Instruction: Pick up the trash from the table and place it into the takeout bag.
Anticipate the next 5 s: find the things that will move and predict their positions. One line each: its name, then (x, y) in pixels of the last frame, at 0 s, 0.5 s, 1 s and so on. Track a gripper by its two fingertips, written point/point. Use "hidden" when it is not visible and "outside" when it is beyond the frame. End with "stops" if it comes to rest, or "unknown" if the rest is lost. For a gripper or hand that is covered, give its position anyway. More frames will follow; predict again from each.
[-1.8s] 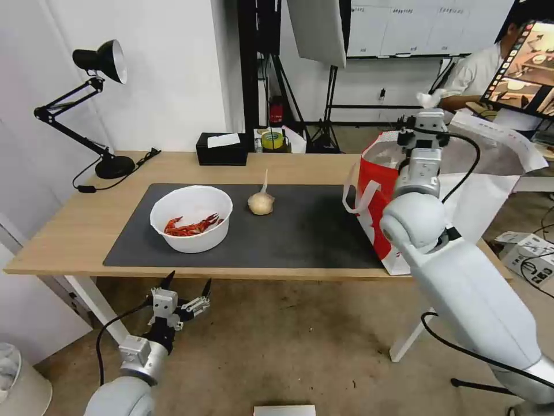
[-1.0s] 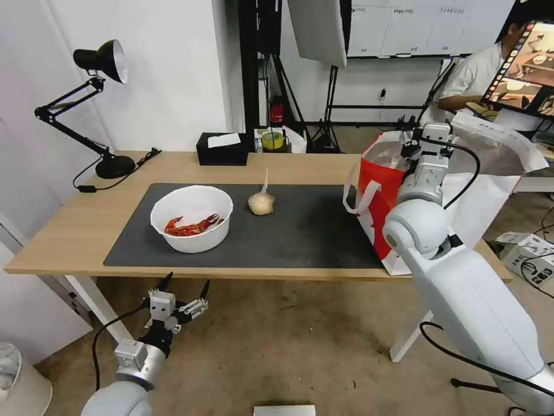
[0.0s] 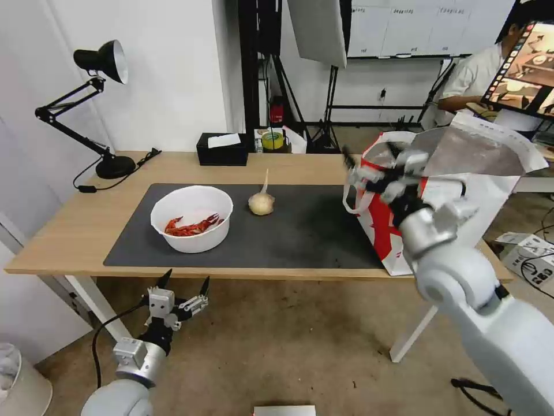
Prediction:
pale onion with stem: (261, 202) (261, 202) (261, 202) (261, 202) (261, 202) (261, 202) (261, 202) (261, 202) (260, 201) (261, 200) (272, 192)
robot's left gripper: (170, 272)/(209, 278) (172, 271)/(211, 277) (168, 276)/(207, 283) (162, 279)/(202, 286) (164, 279)/(203, 286) (157, 278)/(197, 284) (156, 281)/(195, 287) (152, 282)/(191, 287) stops
robot's right gripper: (384, 147)/(342, 155) (376, 212)/(336, 226) (391, 270)/(352, 279) (389, 280)/(350, 288) (352, 256)/(316, 268) (316, 210)/(283, 222) (294, 183)/(264, 192) (272, 189)/(245, 199) (269, 195)/(243, 206) (268, 198)/(249, 205) (272, 198)/(267, 200)

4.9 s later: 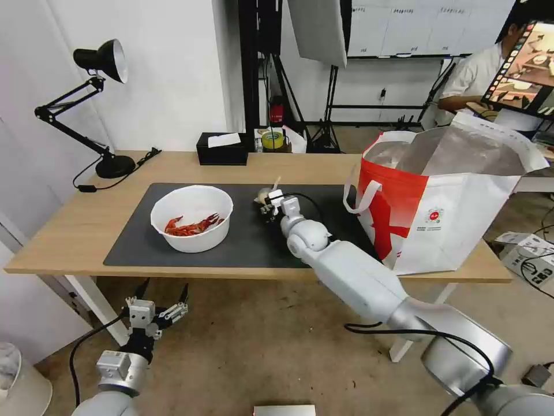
pale onion with stem: (267, 197) (289, 172) (333, 146) (442, 121) (445, 133) (433, 136) hidden hidden hidden hidden hidden
robot's left gripper: (148, 281)/(188, 285) (152, 278)/(192, 283) (157, 277)/(197, 283) (170, 281)/(209, 289) (168, 284)/(209, 291) (169, 286)/(209, 293) (170, 284)/(211, 291) (169, 283)/(210, 289) (168, 286)/(209, 293) stops
robot's right gripper: (271, 200)/(263, 203) (283, 173)/(280, 174) (331, 130)/(327, 131) (456, 120)/(452, 120) (433, 139)/(428, 139) (447, 135)/(413, 136) (459, 134)/(407, 136) (395, 160)/(351, 171) (388, 240)/(347, 255) (388, 281)/(347, 292) (386, 285)/(346, 296)

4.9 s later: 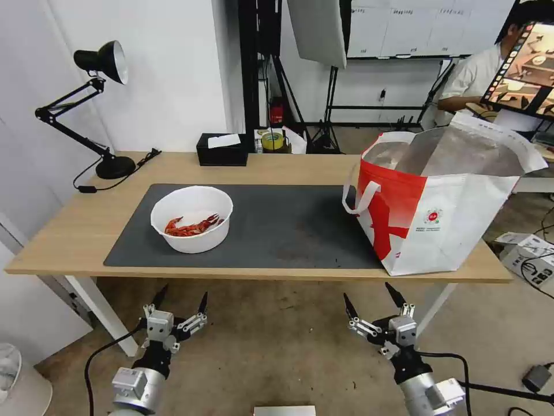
white bowl with crayfish shells: (191, 218) (191, 218) (191, 218) (191, 218) (191, 218) (191, 218) (192, 218) (195, 218) (199, 217) (212, 208) (265, 162)
robot's left gripper: (166, 287)/(207, 294) (162, 257)/(204, 265) (146, 213)/(187, 220) (130, 201)/(169, 205) (136, 214)/(170, 210) (132, 219)/(166, 212) (141, 226)/(172, 217) (155, 224)/(171, 219) (164, 222)/(164, 222) (175, 203)/(176, 203) (219, 146)/(219, 146)

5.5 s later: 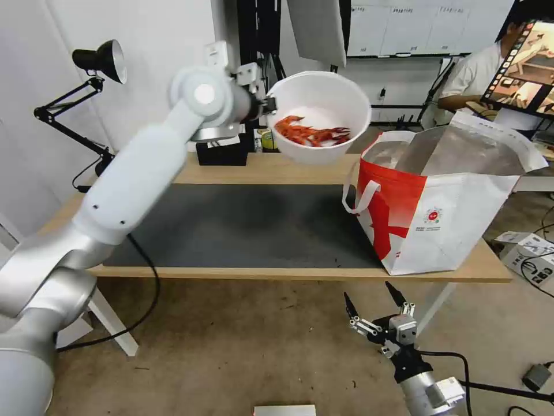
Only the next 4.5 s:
white bowl with crayfish shells: (319, 117) (390, 112) (421, 122) (425, 143) (429, 163) hidden hidden hidden hidden hidden
robot's left gripper: (281, 106)/(281, 106) (332, 99)/(332, 99) (377, 94)/(377, 94) (388, 119)/(389, 119) (397, 131)/(405, 132) (390, 133)/(424, 136) (347, 109)/(390, 115) (303, 143)/(335, 163) (232, 183)/(262, 202) (157, 220)/(191, 232)

